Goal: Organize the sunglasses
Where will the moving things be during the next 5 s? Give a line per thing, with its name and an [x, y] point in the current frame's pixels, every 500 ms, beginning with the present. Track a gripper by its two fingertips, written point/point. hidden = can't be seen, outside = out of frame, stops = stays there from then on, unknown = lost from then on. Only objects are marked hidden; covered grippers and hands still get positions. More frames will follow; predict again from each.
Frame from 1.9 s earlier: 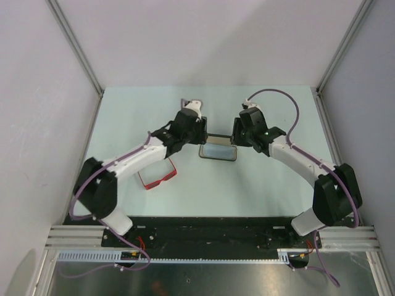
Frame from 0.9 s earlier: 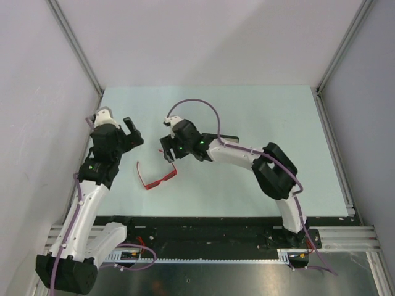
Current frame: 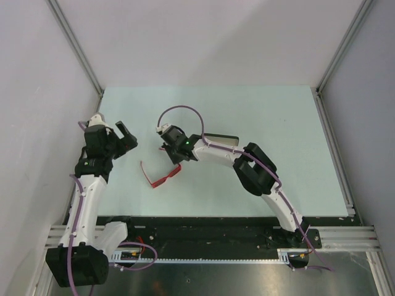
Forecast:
red sunglasses: [162, 171] [175, 156] [187, 117] [190, 125] [190, 131] [187, 136] [188, 141] [185, 146] [186, 148] [191, 143] [198, 139]
robot's left gripper: [116, 149]/[134, 138] [130, 145]/[146, 136] [160, 133]/[170, 135] [170, 123]/[175, 134] [173, 133]/[174, 149] [178, 133]/[178, 153] [187, 135]/[186, 152] [192, 137]/[190, 154] [196, 135]/[193, 151] [189, 128]/[188, 145] [186, 125]/[186, 132]
robot's right gripper: [175, 159]/[175, 159] [190, 142]/[190, 142] [203, 101]/[203, 101] [201, 107]/[201, 107] [202, 107]/[202, 107] [195, 113]/[195, 113] [189, 117]/[189, 117] [185, 116]/[185, 116] [180, 122]/[180, 122] [194, 109]/[194, 109] [204, 105]/[204, 105]

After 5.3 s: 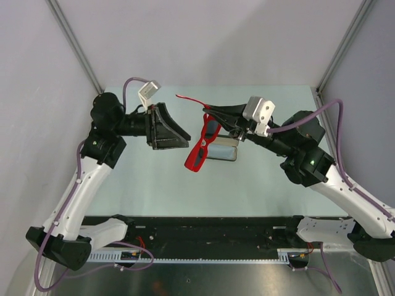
red sunglasses: [201, 137] [203, 138] [203, 140] [201, 142] [207, 142] [211, 122] [212, 117] [212, 117] [211, 117] [212, 111] [213, 107]
robot's left gripper: [191, 137]/[189, 143] [196, 151]/[193, 154] [196, 149]/[195, 150] [196, 154]/[196, 154] [199, 148]/[199, 148] [205, 128]/[205, 128] [205, 122]/[205, 122] [205, 127]/[205, 127] [205, 123]/[205, 123] [205, 121]/[205, 121] [207, 113]/[207, 113]
robot's right gripper: [204, 106]/[204, 106] [207, 106]/[207, 106] [205, 109]/[205, 109] [203, 110]/[203, 110] [197, 123]/[212, 93] [218, 120]/[237, 90] [233, 95]/[236, 91] [206, 89]/[206, 89] [203, 109]/[203, 109] [210, 97]/[220, 90] [228, 101]/[235, 99]

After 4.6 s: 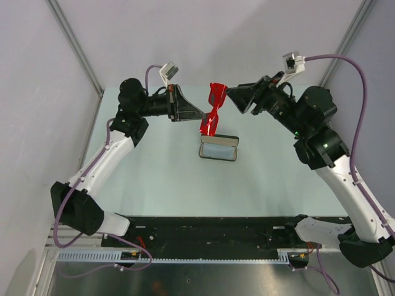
red sunglasses: [213, 109] [214, 107] [214, 106] [209, 105] [210, 105] [211, 106] [207, 109] [200, 113] [197, 114] [196, 115] [207, 110]
robot's left gripper: [207, 116]/[207, 116] [207, 113]/[207, 113] [207, 113]/[207, 113] [206, 111]/[206, 111] [204, 109]/[204, 108] [197, 109]/[198, 109] [196, 107]/[194, 119] [203, 108]/[203, 118] [204, 113]/[203, 117] [203, 110]/[202, 118] [193, 102]/[193, 111]
robot's right gripper: [225, 90]/[236, 86] [224, 105]/[230, 103] [215, 105]/[219, 104] [213, 102]/[213, 102] [214, 104]/[214, 104] [217, 104]/[217, 104] [213, 106]/[213, 106] [202, 111]/[202, 111] [199, 113]/[199, 113] [198, 113]/[198, 113] [209, 108]/[209, 108]

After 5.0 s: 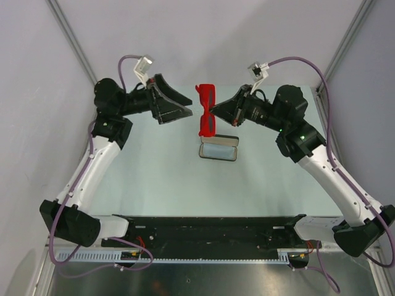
red sunglasses: [207, 110] [247, 116] [261, 132] [259, 135] [257, 135] [256, 137] [256, 148] [251, 158] [242, 154] [238, 153] [238, 154]
glasses case with blue lining: [218, 147] [218, 147] [218, 147] [218, 147] [219, 148] [221, 150] [225, 153] [231, 154] stops
robot's left gripper: [192, 102]/[192, 111] [190, 107]/[198, 111] [204, 126]/[218, 131] [195, 117]/[200, 116] [202, 130]/[203, 130] [206, 141]/[207, 140] [208, 156]/[209, 156] [221, 169]/[222, 168] [212, 166]/[214, 166] [200, 163]/[203, 162] [197, 164]/[201, 163]
robot's right gripper: [210, 108]/[210, 108] [250, 116]/[250, 116] [266, 132]/[266, 132] [264, 135]/[264, 135] [261, 134]/[261, 134] [261, 135]/[261, 135] [261, 148]/[261, 148] [256, 160]/[256, 160] [245, 154]/[245, 154] [241, 148]/[241, 148] [241, 150]/[241, 150]

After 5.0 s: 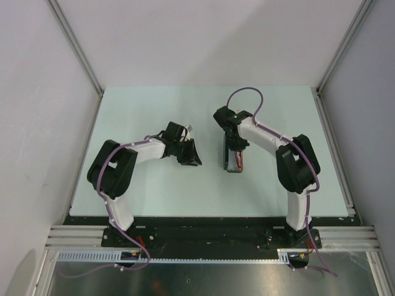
robot's right gripper: [241, 150]/[241, 150] [240, 153]/[240, 153] [241, 152]/[241, 152] [241, 152]/[241, 152] [238, 153]/[241, 153] [236, 148]/[241, 148] [237, 156]/[244, 156] [229, 150]/[236, 151] [230, 152]/[234, 152] stops

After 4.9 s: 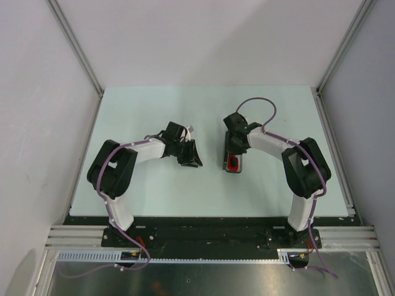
robot's left gripper: [198, 166]/[202, 165] [198, 166]/[202, 165] [198, 166]/[202, 165] [198, 166]/[202, 165] [198, 151]/[210, 149] [209, 147]/[220, 146] [204, 148]/[215, 146] [203, 147]/[214, 146] [202, 147]/[213, 145] [200, 148]/[211, 146] [196, 148]/[208, 146]
robot's right gripper: [232, 153]/[233, 154] [233, 153]/[234, 153] [231, 153]/[236, 154] [234, 149]/[241, 150] [230, 141]/[241, 142] [230, 140]/[241, 141] [223, 146]/[232, 147] [224, 148]/[230, 149] [227, 148]/[229, 148] [224, 145]/[225, 146] [217, 146]/[219, 147]

